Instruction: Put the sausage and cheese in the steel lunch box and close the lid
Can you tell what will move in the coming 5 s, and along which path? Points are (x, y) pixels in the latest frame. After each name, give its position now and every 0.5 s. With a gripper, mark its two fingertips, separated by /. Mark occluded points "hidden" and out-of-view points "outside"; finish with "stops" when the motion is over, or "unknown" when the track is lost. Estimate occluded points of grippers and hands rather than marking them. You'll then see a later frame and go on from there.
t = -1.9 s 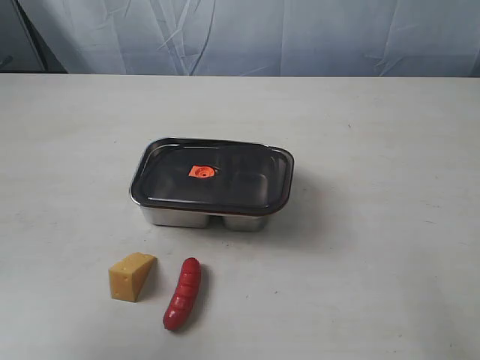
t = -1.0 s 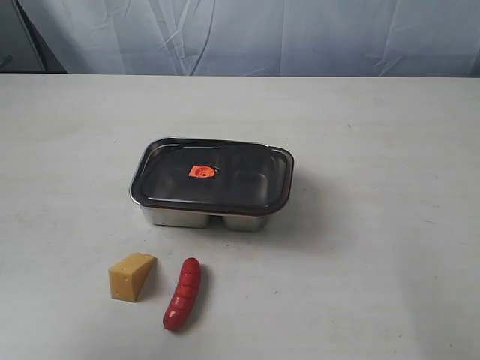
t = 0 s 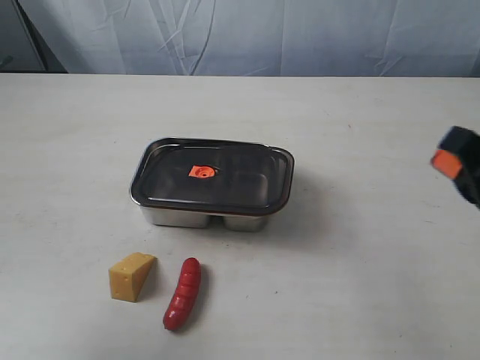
dark translucent lid with orange seal: (212, 175) (212, 175) (212, 175) (212, 175) (212, 175) (212, 175) (189, 137) (224, 77) (351, 55) (373, 143) (390, 212)
robot's right gripper: (442, 154)/(442, 155) (334, 160)/(334, 160) (292, 135)/(292, 135) (310, 183)/(312, 185) (286, 171)/(301, 196) (276, 180)/(282, 187) (261, 148)/(264, 154) (307, 83)/(311, 84) (419, 50)/(425, 45) (419, 139)/(422, 132) (399, 268)/(400, 266)

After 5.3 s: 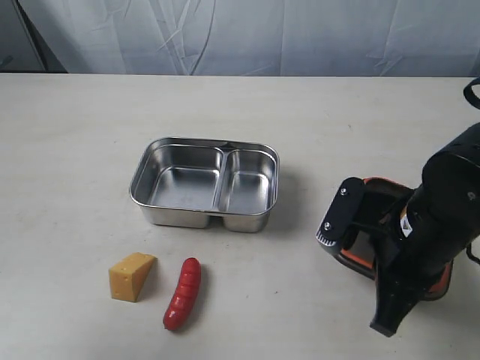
dark translucent lid with orange seal: (395, 238) (402, 234) (409, 231) (413, 229) stops
red sausage: (184, 294) (184, 294) (184, 294) (184, 294) (184, 294) (184, 294) (184, 294) (184, 294) (188, 296) (196, 286) (172, 199)
robot's right gripper: (383, 286)/(384, 285) (354, 296)/(377, 259) (386, 274)/(408, 236) (351, 293)/(382, 265) (242, 296)/(280, 279) (167, 284)/(188, 276) (181, 278)/(202, 271) (173, 281)/(209, 272) (169, 282)/(204, 276) (191, 298)/(216, 287) (153, 168)/(178, 159)

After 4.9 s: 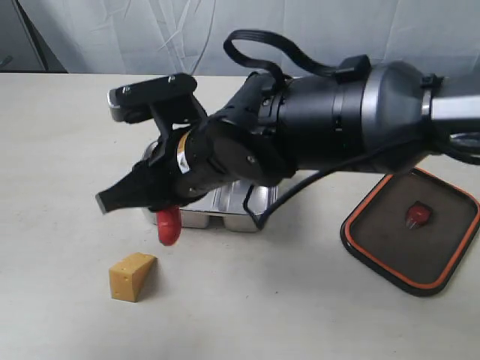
red sausage: (168, 208) (185, 175) (191, 187) (187, 187) hidden hidden hidden hidden hidden hidden hidden
yellow cheese wedge: (131, 277) (131, 277) (131, 277) (131, 277) (131, 277) (131, 277) (131, 277) (131, 277) (131, 277) hidden (126, 259)
robot's right gripper: (142, 197)/(168, 186) (167, 174)/(185, 159) (169, 183)/(201, 158) (90, 238)/(134, 218) (95, 280)/(139, 267) (77, 266)/(122, 258) (56, 259)/(104, 257) (68, 279)/(130, 272) (75, 289)/(150, 288) (117, 291)/(143, 288) (143, 288)/(143, 288)

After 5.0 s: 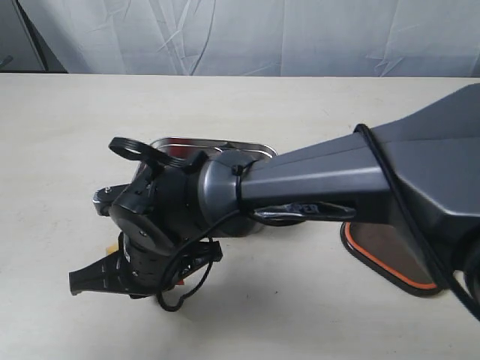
red sausage: hidden hidden hidden hidden hidden (163, 191) (163, 191) (164, 191) (168, 190) (174, 189) (174, 189)
yellow cheese wedge: (126, 259) (126, 260) (125, 260) (145, 262) (175, 244) (228, 168) (258, 160) (260, 178) (262, 185) (265, 194) (265, 194)
steel two-compartment lunch box: (205, 184) (205, 184) (205, 184) (205, 184) (205, 184) (205, 184) (206, 184) (207, 184) (211, 184) (217, 184) (217, 184)
robot's right gripper: (145, 289)/(146, 289) (72, 265)/(138, 260) (92, 254)/(153, 254) (129, 267)/(160, 264) (119, 264)/(152, 249) (217, 166)/(246, 154) (245, 176)/(270, 166) (244, 185)/(268, 175) (242, 185)/(268, 176) (259, 172)/(280, 163) (327, 97)/(327, 97)

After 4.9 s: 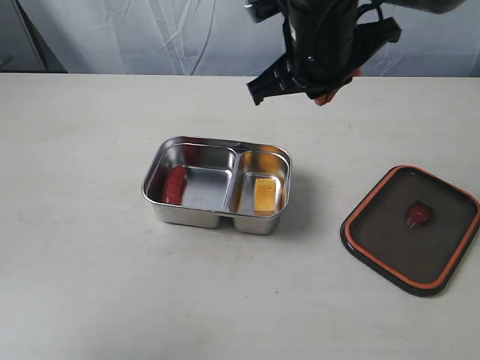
dark translucent lid with orange seal: (413, 229) (413, 229) (413, 229) (409, 231) (399, 231) (395, 229) (396, 225) (396, 212) (390, 193) (375, 165) (303, 140)
robot's left gripper: outside outside outside outside outside outside outside outside outside outside (44, 238)/(44, 238)
robot's right gripper: (318, 99)/(318, 99) (400, 192)/(400, 192) (358, 220)/(358, 220) (343, 227)/(347, 226) (339, 236)/(380, 226) (331, 227)/(374, 221) (335, 241)/(352, 238) (337, 241)/(348, 239) (328, 220)/(340, 218) (334, 197)/(347, 195) (248, 182)/(261, 182)

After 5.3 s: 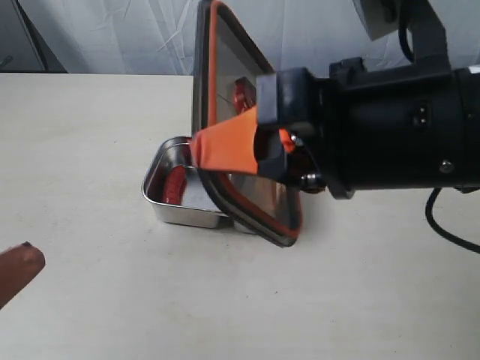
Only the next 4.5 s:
dark translucent lid with orange seal: (244, 126) (118, 102) (43, 116) (26, 112) (23, 97) hidden (64, 141) (53, 143) (58, 155) (73, 180)
robot's left gripper: (49, 245)/(49, 245) (44, 234)/(52, 271) (16, 206)/(42, 241) (6, 201)/(14, 208) outside outside outside outside outside outside
robot's right gripper: (189, 144)/(202, 148) (30, 147)/(52, 150) outside outside outside outside (183, 187)/(232, 172) (249, 131)/(249, 131) (177, 114)/(177, 114) (150, 113)/(201, 162)

